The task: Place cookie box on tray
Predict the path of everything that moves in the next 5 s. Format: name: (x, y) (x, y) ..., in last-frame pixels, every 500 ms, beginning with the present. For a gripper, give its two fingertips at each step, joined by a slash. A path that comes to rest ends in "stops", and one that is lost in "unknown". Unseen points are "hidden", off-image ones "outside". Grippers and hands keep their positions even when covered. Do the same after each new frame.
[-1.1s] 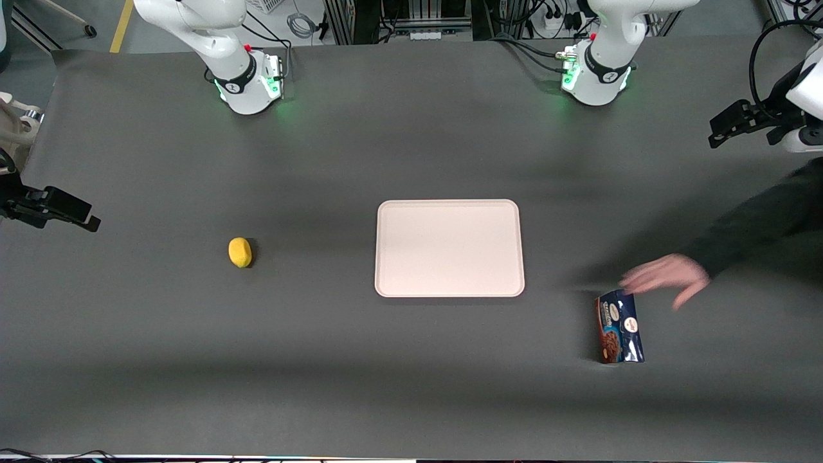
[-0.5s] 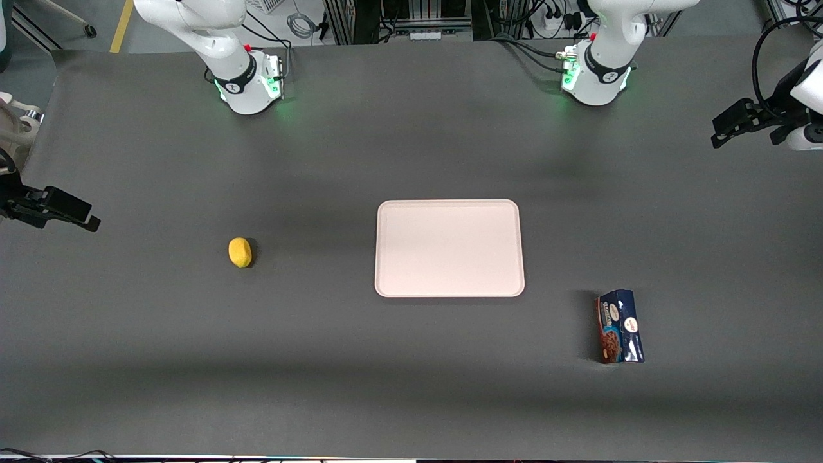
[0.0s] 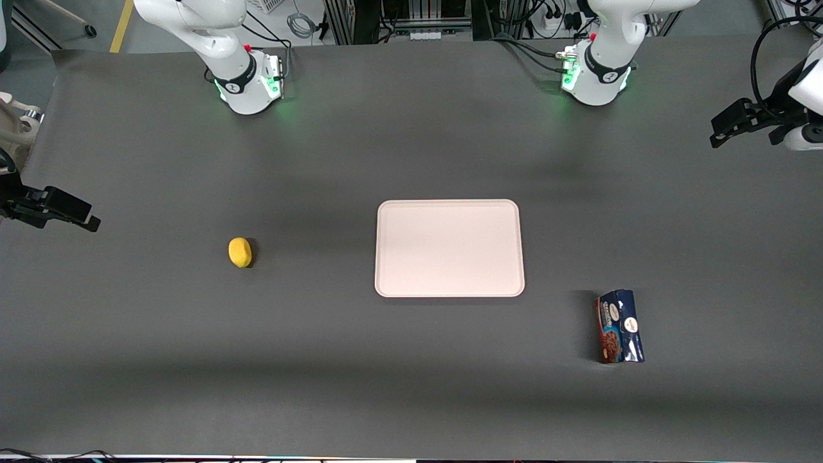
blue cookie box: (620, 327) (620, 327) (620, 327) (620, 327) (620, 327) (620, 327) (655, 304) (669, 166) (538, 198) (514, 223) (507, 234)
right gripper: (712, 143)/(712, 125) (748, 129)/(751, 104) (673, 240)/(672, 224) (627, 313)/(625, 304) (606, 332)/(605, 324) (610, 330)/(612, 321) (649, 307)/(657, 298) (664, 159)/(673, 152) (525, 198)/(538, 193) (501, 221)/(516, 217) (495, 232)/(512, 229)

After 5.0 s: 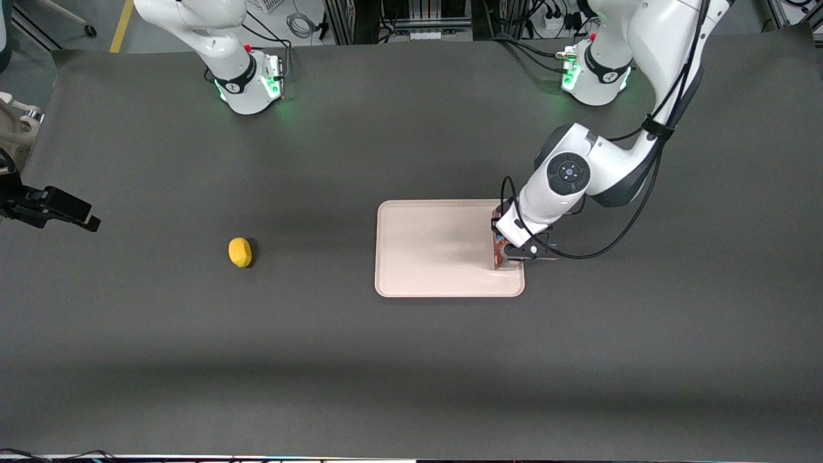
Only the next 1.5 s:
right gripper: (495, 232)/(512, 229) (495, 235)/(517, 233) (536, 233)/(545, 221) (671, 158)/(669, 141)

